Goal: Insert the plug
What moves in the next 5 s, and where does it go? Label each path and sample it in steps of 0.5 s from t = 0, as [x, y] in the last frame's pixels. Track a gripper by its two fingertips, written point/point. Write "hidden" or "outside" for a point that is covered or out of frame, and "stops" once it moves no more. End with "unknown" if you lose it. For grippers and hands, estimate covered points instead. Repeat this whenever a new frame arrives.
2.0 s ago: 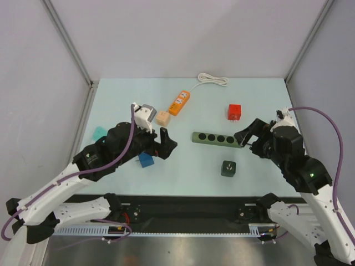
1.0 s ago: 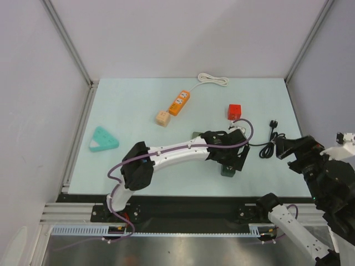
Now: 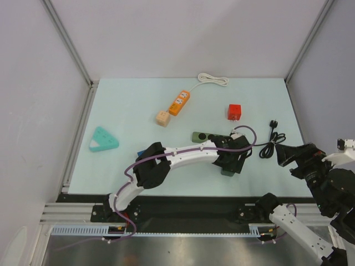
dark green cube plug: [228, 168] [226, 165] [206, 125] [196, 144] [176, 143] [177, 144] [177, 144] [176, 142] [175, 139] [192, 134] [210, 128]
robot's left gripper: [221, 165]/[236, 171] [221, 162]/[233, 167] [201, 123]/[208, 128] [194, 139]/[192, 150] [174, 136]/[171, 149] [178, 138]/[174, 150] [178, 138]/[174, 150] [177, 137]/[172, 149] [176, 132]/[169, 150] [172, 139]/[172, 154] [162, 138]/[176, 142]
robot's right gripper: [277, 144]/[295, 152] [265, 150]/[282, 154] [241, 169]/[249, 157] [204, 169]/[215, 146] [194, 122]/[203, 114] [192, 152]/[191, 131] [179, 153]/[180, 133] [173, 152]/[174, 135] [173, 146]/[174, 133] [197, 129]/[197, 120] [208, 103]/[220, 105]

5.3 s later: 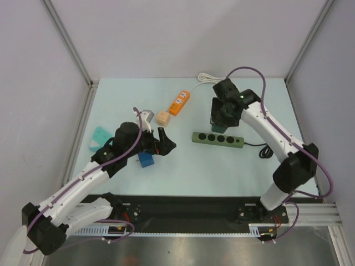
dark green cube plug: [220, 125] [221, 128] [222, 133] stops
robot's right gripper: [214, 123]/[228, 125] [216, 126]/[229, 128] [219, 134]/[231, 136] [218, 131]/[230, 133] [218, 133]/[230, 134] [218, 133]/[230, 135] [217, 135]/[229, 136] [217, 135]/[228, 136] [216, 135]/[228, 137] [216, 134]/[228, 136] [215, 136]/[230, 138]

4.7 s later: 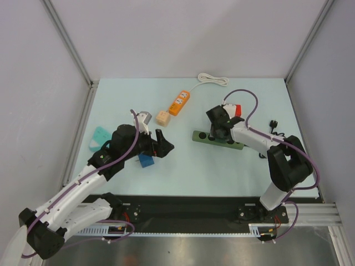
blue cube plug: [146, 158] [146, 158] [146, 158] [146, 158] [146, 158] [146, 158] [146, 158] [146, 158] [146, 158] [148, 157] [155, 155]
robot's left gripper: [157, 142]/[173, 145] [158, 142]/[173, 145] [185, 130]/[190, 130] [221, 122]/[221, 122] [225, 128]/[225, 128] [215, 118]/[215, 118] [189, 128]/[189, 128] [140, 131]/[159, 129] [131, 154]/[147, 148] [139, 159]/[153, 154] [149, 154]/[159, 152]
robot's right gripper: [216, 135]/[228, 137] [216, 139]/[233, 141] [228, 124]/[236, 125] [230, 126]/[230, 126] [228, 127]/[228, 127] [226, 127]/[226, 127] [223, 131]/[223, 131] [199, 126]/[212, 126] [194, 132]/[211, 131] [193, 137]/[209, 135] [189, 145]/[203, 142]

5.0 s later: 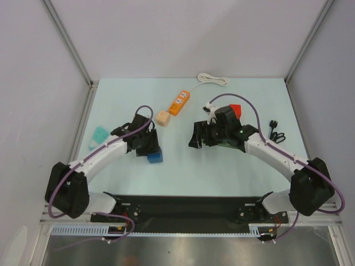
blue cube plug: [155, 155] [169, 147] [169, 152] [170, 155] [173, 153] [181, 148] [188, 144] [190, 143] [193, 142] [182, 150] [186, 149]
teal triangular power strip: [103, 140] [103, 140] [103, 140] [103, 140] [103, 140] [103, 140] [103, 140] [106, 143] [117, 155] [119, 157] [127, 162]
robot's left gripper: [149, 154]/[159, 152] [163, 146]/[171, 145] [163, 152]/[171, 151] [166, 153]/[173, 153] [162, 151]/[175, 148] [105, 122]/[116, 113] [89, 127]/[89, 127] [97, 134]/[97, 134] [130, 144]/[130, 144] [86, 142]/[97, 134] [105, 164]/[112, 154]
robot's right gripper: [189, 145]/[203, 142] [182, 155]/[190, 138] [172, 165]/[176, 144] [168, 162]/[173, 143] [170, 161]/[173, 147] [178, 155]/[184, 142] [184, 150]/[191, 138] [185, 147]/[193, 136] [189, 146]/[197, 136] [178, 155]/[186, 144] [182, 153]/[190, 142]

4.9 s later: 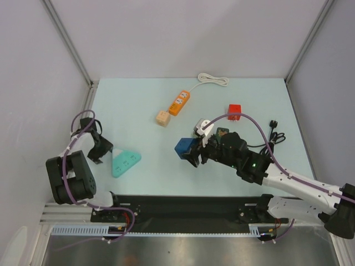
blue cube plug: [185, 149] [188, 151] [190, 159] [185, 170] [191, 169] [196, 161] [188, 159] [184, 157] [180, 155] stops
teal triangular power strip: [124, 161] [146, 165] [157, 168] [158, 168] [164, 169] [171, 166] stops
robot's left gripper: [102, 161]/[110, 152] [130, 170]/[135, 158] [140, 168]/[146, 156] [137, 167]/[137, 167] [153, 179]/[153, 179] [147, 155]/[162, 148] [141, 149]/[158, 145] [154, 159]/[164, 156] [155, 159]/[162, 157] stops
robot's right gripper: [181, 153]/[189, 142] [185, 156]/[193, 145] [187, 162]/[196, 153] [183, 171]/[193, 164] [188, 169]/[199, 163] [193, 161]/[200, 155] [184, 156]/[190, 149] [180, 157]/[186, 147] [179, 157]/[184, 147] [178, 161]/[183, 150] [177, 160]/[182, 149]

